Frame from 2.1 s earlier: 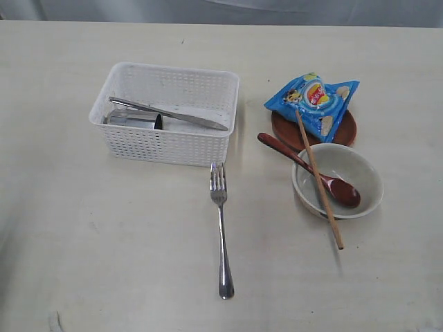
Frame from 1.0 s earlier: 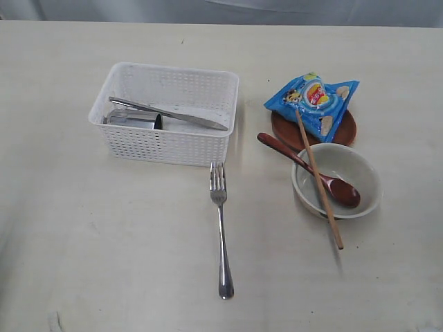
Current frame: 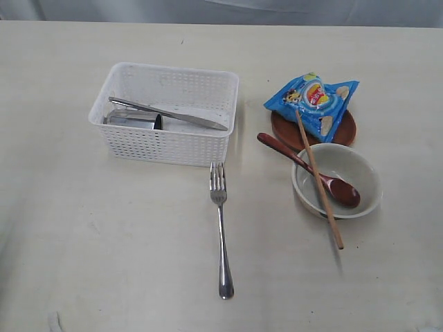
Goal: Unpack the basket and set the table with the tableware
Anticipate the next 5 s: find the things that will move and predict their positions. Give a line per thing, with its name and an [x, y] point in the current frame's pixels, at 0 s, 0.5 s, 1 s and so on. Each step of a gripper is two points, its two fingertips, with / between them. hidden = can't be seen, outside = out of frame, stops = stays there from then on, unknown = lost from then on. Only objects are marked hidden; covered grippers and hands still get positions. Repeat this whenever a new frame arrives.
wooden chopstick: hidden hidden [442, 142] [442, 142] [442, 142] [441, 143] [434, 150] [383, 170] [341, 179] [333, 178] [331, 178]
robot's right gripper: outside outside outside outside outside outside [441, 130]/outside [366, 154]/[369, 154] [325, 163]/[328, 164] [321, 161]/[325, 161] [311, 158]/[334, 161]

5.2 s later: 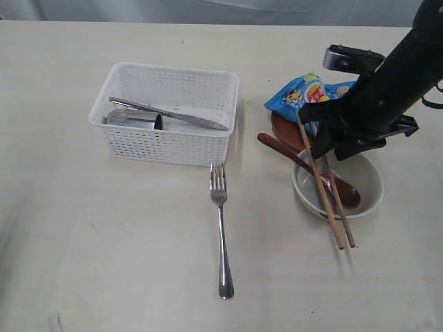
robot's right gripper: [311, 157]/[335, 160] [312, 165]/[346, 162] [302, 185]/[344, 175] [314, 191]/[335, 184] [317, 189]/[336, 184] [311, 184]/[343, 175] [245, 87]/[277, 82] [128, 81]/[160, 87] [133, 101]/[162, 106] [131, 122]/[159, 128] [131, 117]/[139, 119]

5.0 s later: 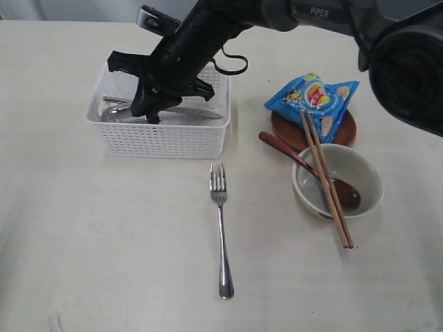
white plastic basket: [159, 109] [159, 109] [159, 109] [159, 109] [141, 110] [120, 111] [107, 111] stops
steel table knife: [163, 108] [163, 103] [163, 103] [163, 103] [147, 104] [127, 105] [115, 105] stops
steel cup: [131, 118] [163, 102] [184, 63] [225, 70] [224, 84] [211, 97] [208, 104] [220, 103] [231, 102] stops
robot's right gripper: [131, 117]/[139, 119] [147, 96]/[150, 96] [163, 49]/[166, 49] [196, 77]/[199, 75] [262, 93]/[265, 91] [215, 96]/[218, 95] [195, 103]/[197, 102] [217, 112]/[219, 111] [179, 60]/[207, 51] [110, 62]/[112, 60] outside

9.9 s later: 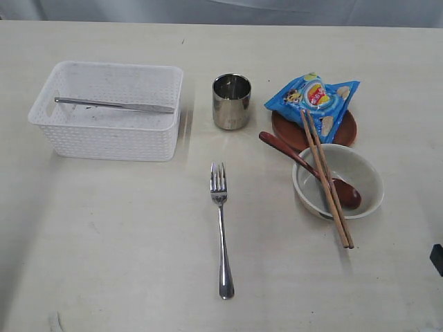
white plastic basket: [107, 111] [107, 111] [107, 111] [107, 111] [107, 111] [110, 103] [110, 90] [90, 100] stops
steel table knife: [114, 105] [114, 105] [114, 105] [114, 105] [114, 105] [110, 95] [107, 52] [102, 23] [99, 15] [99, 71] [146, 182]
robot's left gripper: outside outside [44, 30]/[72, 29] [87, 73]/[108, 82] [80, 80]/[86, 100] [74, 107]/[76, 117] [70, 63]/[72, 68] [94, 48]/[98, 51] [113, 20]/[118, 20] [101, 102]/[107, 101] [163, 226]/[168, 224]

